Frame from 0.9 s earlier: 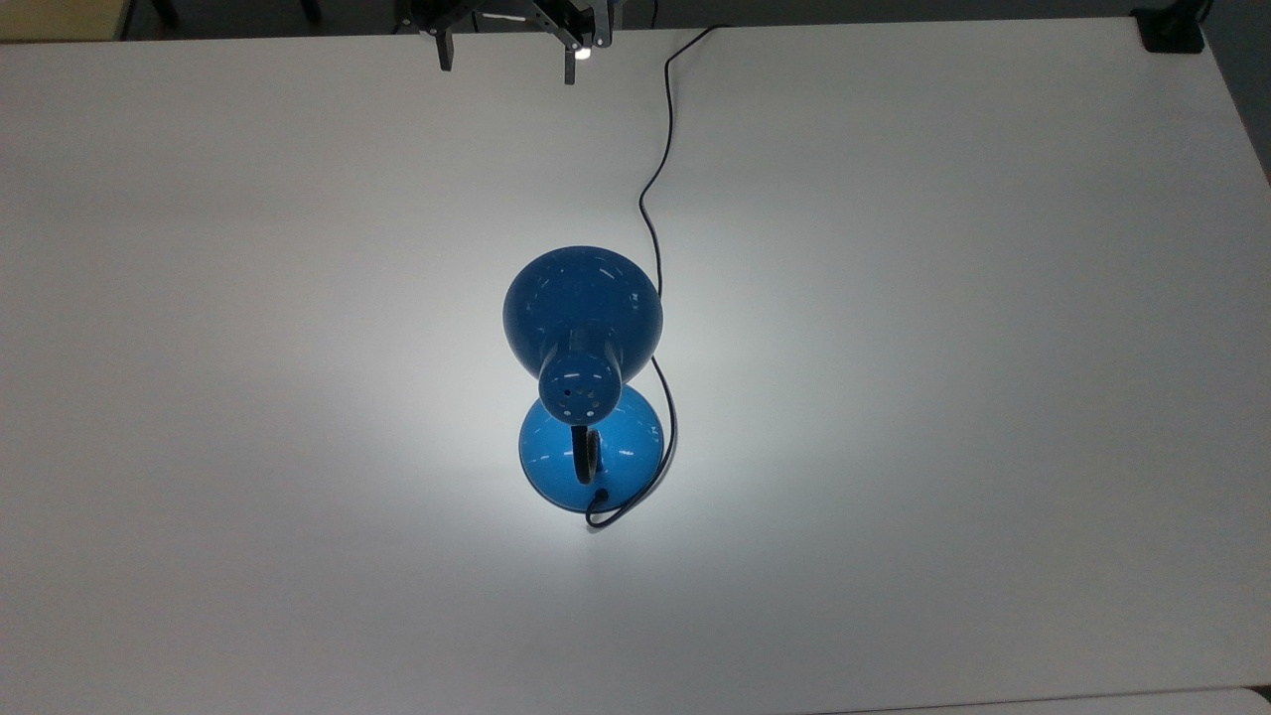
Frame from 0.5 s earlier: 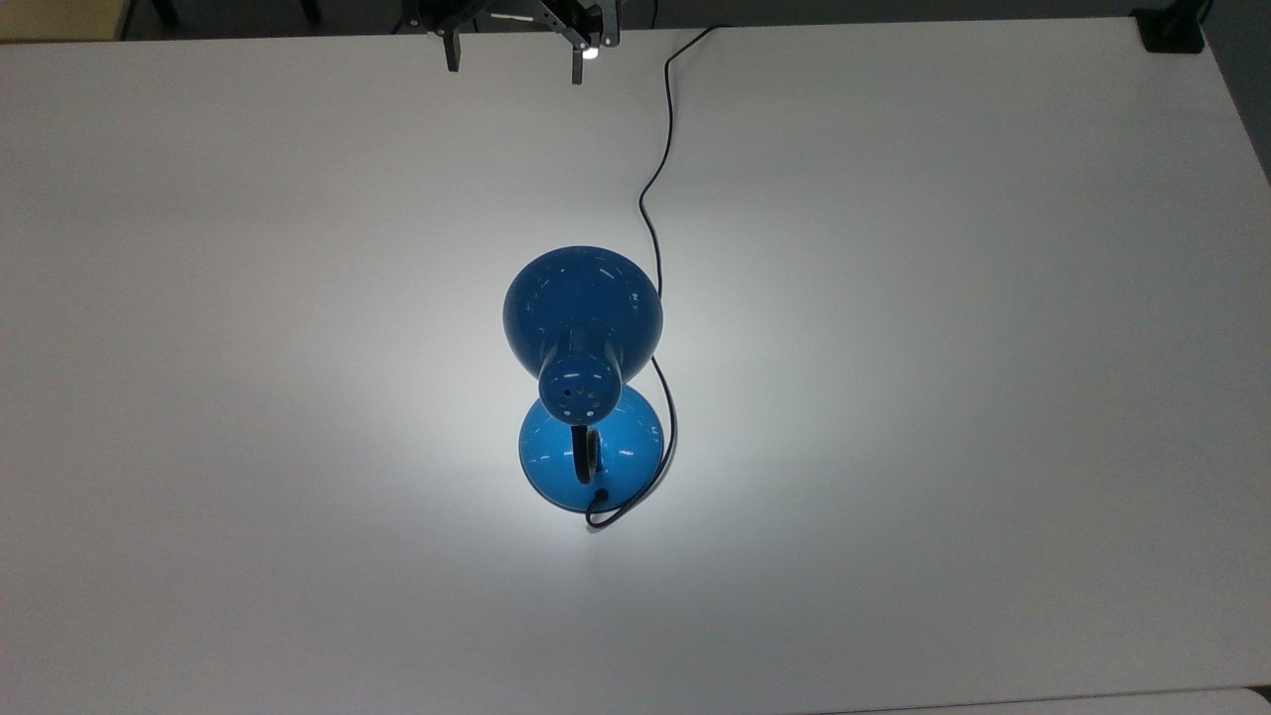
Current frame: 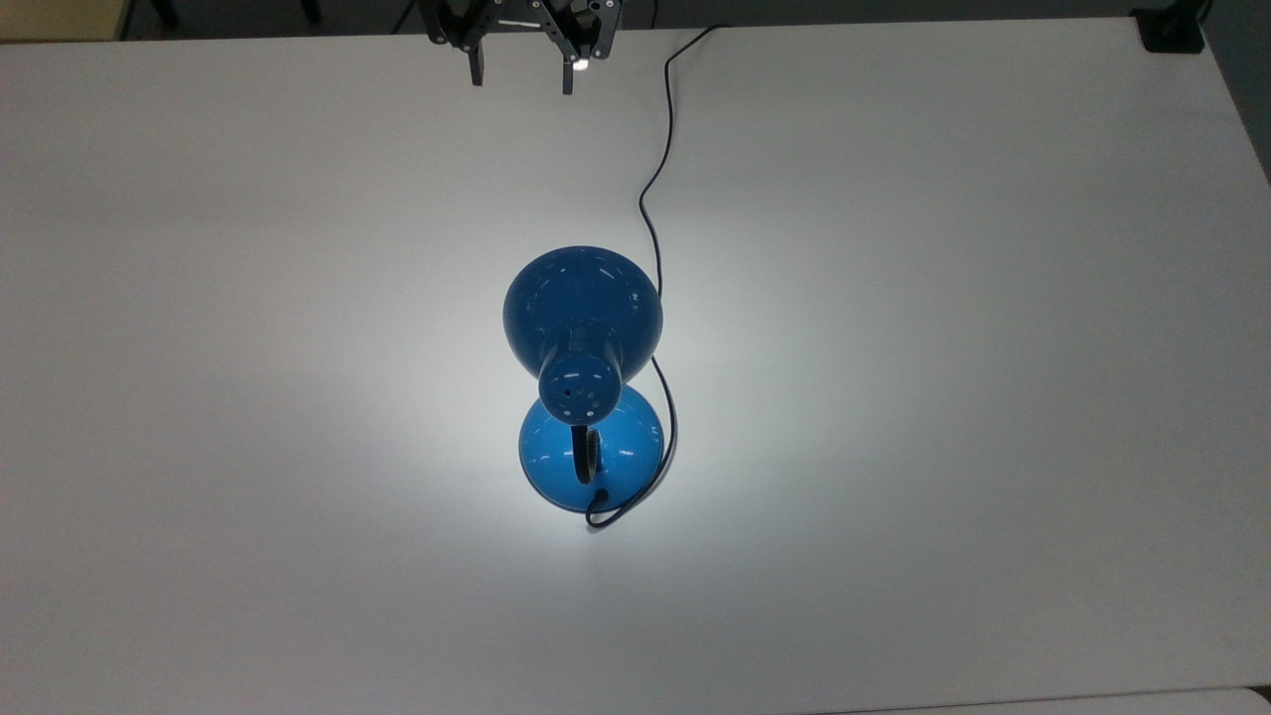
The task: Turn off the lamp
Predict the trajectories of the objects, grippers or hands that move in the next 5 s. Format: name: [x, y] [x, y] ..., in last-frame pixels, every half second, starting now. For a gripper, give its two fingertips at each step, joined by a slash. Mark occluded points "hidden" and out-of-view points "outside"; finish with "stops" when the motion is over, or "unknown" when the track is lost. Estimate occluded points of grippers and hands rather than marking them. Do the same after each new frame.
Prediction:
gripper: [481, 78]/[565, 87] [528, 96]/[529, 96] [546, 160]/[547, 160] [559, 285]/[560, 285] [572, 360]/[573, 360] [577, 394]/[578, 394] [580, 403]/[581, 403] [581, 398]/[582, 398] [569, 310]/[570, 310] [546, 174]/[555, 174] [496, 89]/[576, 92]

